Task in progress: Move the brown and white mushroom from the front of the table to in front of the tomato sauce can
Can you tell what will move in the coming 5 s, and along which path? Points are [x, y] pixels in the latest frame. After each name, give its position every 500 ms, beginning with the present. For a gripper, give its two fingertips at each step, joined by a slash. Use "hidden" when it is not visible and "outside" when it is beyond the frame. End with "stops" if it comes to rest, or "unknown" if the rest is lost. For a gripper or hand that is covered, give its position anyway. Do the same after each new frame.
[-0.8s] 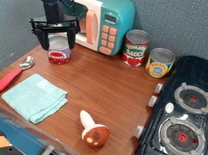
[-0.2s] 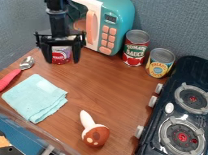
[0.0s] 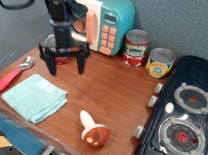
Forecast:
brown and white toy mushroom: [94, 130] [93, 130] [90, 131] [91, 122] [99, 104] [107, 87] [118, 65] [127, 65] [131, 68] [127, 77] [127, 78]
black robot gripper: [54, 75]/[81, 74] [70, 105]/[98, 108] [79, 124]/[106, 131] [82, 116]/[105, 122] [89, 100]/[107, 102] [96, 84]/[109, 82] [105, 64]/[115, 61] [115, 65]/[122, 61] [119, 68]/[126, 63] [113, 73]/[125, 68] [113, 67]/[130, 63]

